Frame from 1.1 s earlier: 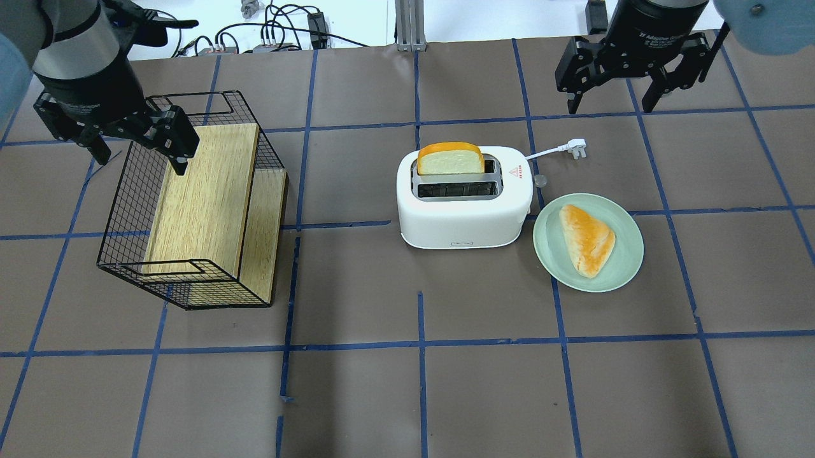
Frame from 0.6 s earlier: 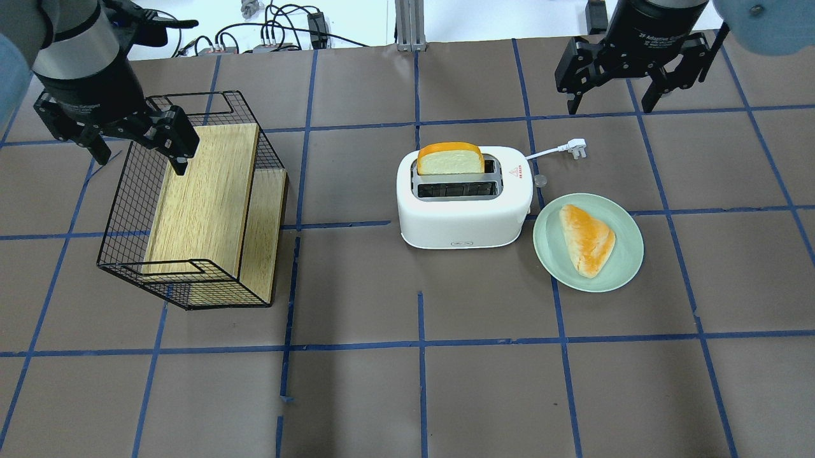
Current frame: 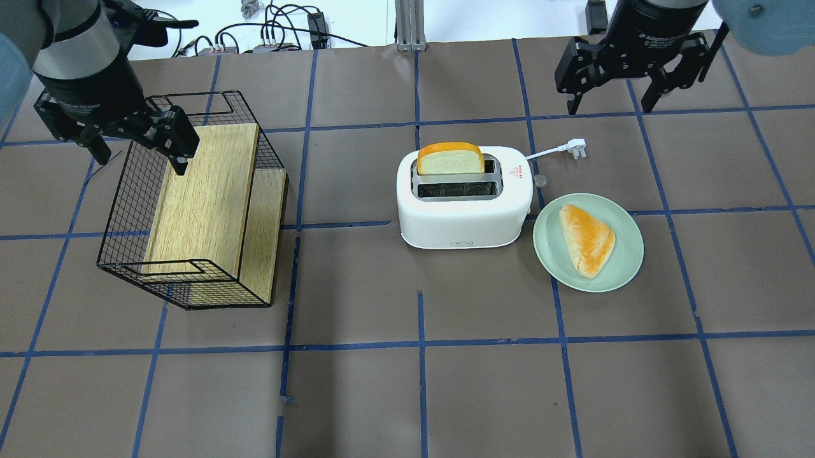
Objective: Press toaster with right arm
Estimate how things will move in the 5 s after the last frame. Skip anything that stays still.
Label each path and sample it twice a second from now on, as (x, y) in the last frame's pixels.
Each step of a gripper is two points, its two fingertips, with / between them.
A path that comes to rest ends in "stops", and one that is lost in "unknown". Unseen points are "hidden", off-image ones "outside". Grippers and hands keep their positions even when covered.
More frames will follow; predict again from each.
right gripper: (572, 112)/(646, 109) (579, 115)/(636, 114) (591, 128)/(611, 126) (579, 147)/(598, 148) (569, 166)/(586, 169) (565, 179)/(583, 184) (558, 180)/(576, 185) (548, 181)/(564, 187) (543, 183)/(557, 189) stops

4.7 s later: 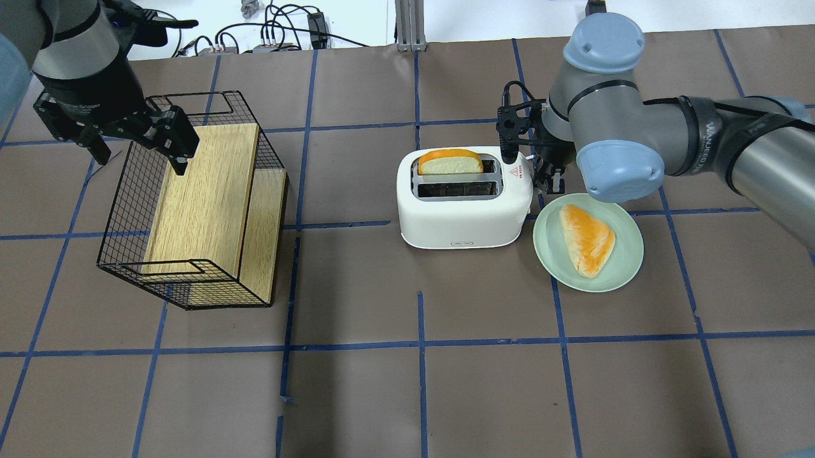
right gripper: (540, 187)/(553, 192) (539, 189)/(552, 194) (538, 191)/(551, 196) (537, 190)/(550, 195) (540, 181)/(552, 186) (551, 145)/(562, 148) (550, 128)/(562, 135) (557, 129)/(565, 132) (561, 128)/(591, 126) (558, 126)/(616, 123) (556, 129)/(631, 126)

